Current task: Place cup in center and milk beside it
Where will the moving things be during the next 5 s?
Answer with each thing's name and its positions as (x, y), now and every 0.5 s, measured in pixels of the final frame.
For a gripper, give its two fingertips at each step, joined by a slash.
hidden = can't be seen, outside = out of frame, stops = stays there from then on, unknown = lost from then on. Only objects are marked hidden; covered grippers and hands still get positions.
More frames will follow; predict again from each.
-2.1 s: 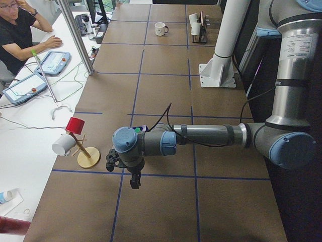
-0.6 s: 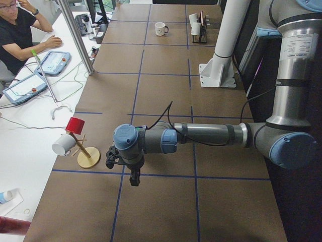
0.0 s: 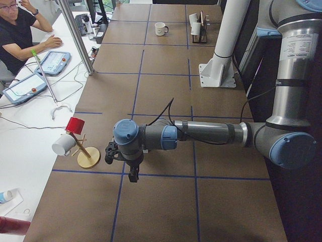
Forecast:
white mug with dark handle: (160, 29) (160, 29) (160, 29) (160, 29) (160, 29) (160, 29) (159, 28) (158, 27) (154, 38) (149, 50) (145, 59)
robot's left gripper: (137, 179)/(140, 160) (135, 176)/(139, 157) (135, 175)/(138, 156) (134, 174)/(138, 155) (134, 173)/(138, 155) (134, 173)/(138, 155) (134, 173)/(138, 155) (135, 170)/(138, 152) stops
robot's right gripper: (158, 2)/outside (159, 10)/(159, 6) (160, 20)/(161, 16) (159, 24)/(160, 20) (160, 27)/(160, 23) (160, 28)/(161, 24) (161, 29)/(161, 28) (159, 27)/(159, 26) (155, 30)/(155, 29) (153, 46)/(153, 45) (148, 58)/(149, 57)

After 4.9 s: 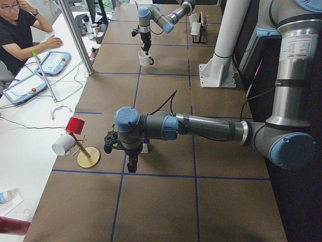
white mug with dark handle: (145, 58) (147, 61) (149, 64) (149, 66) (149, 66) (149, 66) (149, 66) (149, 66) (149, 66) (149, 66) hidden
blue and white milk carton: (141, 140) (141, 140) (141, 140) (141, 140) (141, 140) (141, 140) (141, 140) (141, 140) (141, 140) (141, 139) (143, 130)
robot's left gripper: (135, 169)/(138, 151) (135, 169)/(138, 151) (135, 169)/(138, 151) (134, 168)/(138, 150) (135, 156)/(138, 139) (137, 135)/(139, 119) (138, 134)/(140, 119) (139, 137)/(140, 122) (139, 138)/(141, 124) (137, 142)/(138, 128) (136, 139)/(137, 129)
robot's right gripper: (148, 56)/(149, 56) (151, 62)/(151, 62) (152, 63)/(153, 63) (150, 63)/(153, 59) (144, 56)/(149, 51) (143, 43)/(148, 39) (143, 38)/(147, 34) (143, 36)/(147, 32) (143, 32)/(147, 29) stops

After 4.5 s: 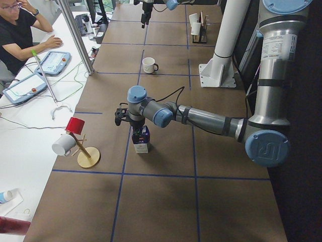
blue and white milk carton: (141, 140) (143, 131) (144, 122) (145, 111) (144, 91) (144, 79) (145, 74) (146, 69) stops
robot's left gripper: (137, 141)/(138, 128) (136, 139)/(137, 129) (140, 132)/(140, 126) (140, 106)/(140, 100) (138, 85)/(139, 80) (141, 70)/(141, 67) (144, 64)/(144, 60) (144, 64)/(144, 60) (144, 65)/(144, 57) (143, 62)/(143, 53) (143, 59)/(143, 50)
robot's right gripper: (144, 31)/(148, 27) (144, 30)/(148, 27) (144, 30)/(148, 26) (146, 26)/(149, 22) (152, 11)/(152, 7) (158, 4)/outside stops

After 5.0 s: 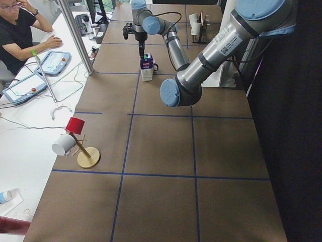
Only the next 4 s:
robot's left gripper: (143, 59)/(143, 50) (136, 77)/(139, 67) (132, 108)/(136, 97) (139, 148)/(145, 133) (143, 172)/(148, 155) (143, 178)/(147, 160) stops

